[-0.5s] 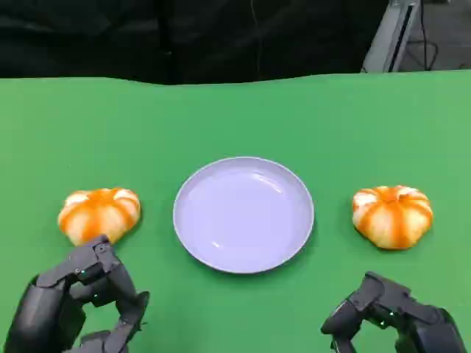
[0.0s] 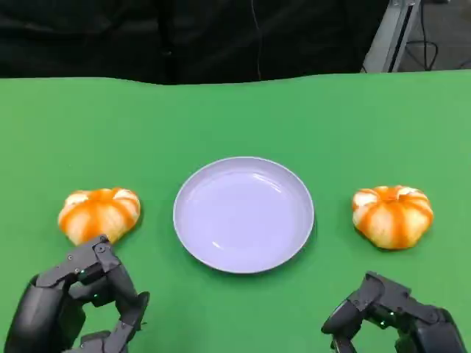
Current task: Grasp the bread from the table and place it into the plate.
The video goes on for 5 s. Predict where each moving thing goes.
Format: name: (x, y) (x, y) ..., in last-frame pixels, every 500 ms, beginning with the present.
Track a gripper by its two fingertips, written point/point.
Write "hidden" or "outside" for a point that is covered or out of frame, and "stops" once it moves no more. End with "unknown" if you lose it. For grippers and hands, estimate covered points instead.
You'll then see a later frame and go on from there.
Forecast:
left gripper: (146, 294)/(137, 322) (135, 283)/(138, 267) (124, 273)/(139, 211) (117, 264)/(138, 177) (114, 258)/(134, 173) (111, 253)/(130, 169) (107, 245)/(123, 179) (106, 240)/(121, 185) (105, 239)/(121, 188) (105, 237)/(120, 191) (112, 236)/(125, 195)
right gripper: (336, 336)/(324, 330) (334, 336)/(322, 330) (333, 336)/(320, 330) (332, 337)/(319, 331) (332, 338)/(319, 333) (332, 339)/(319, 335) (331, 342)/(318, 338) stops

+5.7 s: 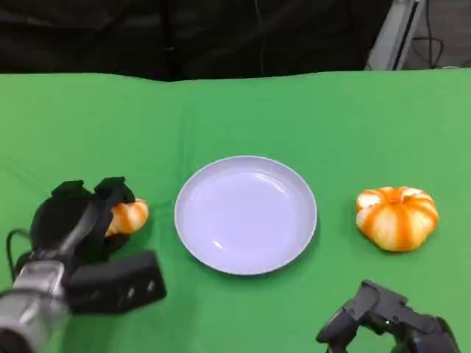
orange striped bread roll: (109, 215) (120, 206) (142, 183) (175, 174) (210, 183) (241, 202) (249, 238) stops
left gripper: (122, 235)/(132, 201) (129, 228)/(144, 193) (146, 207)/(167, 172) (177, 199)/(203, 165) (209, 208)/(237, 177) (236, 221)/(267, 182) (236, 236)/(275, 154) (231, 231)/(260, 140) (182, 232)/(203, 173) (148, 253)/(160, 238) (144, 286)/(140, 302)

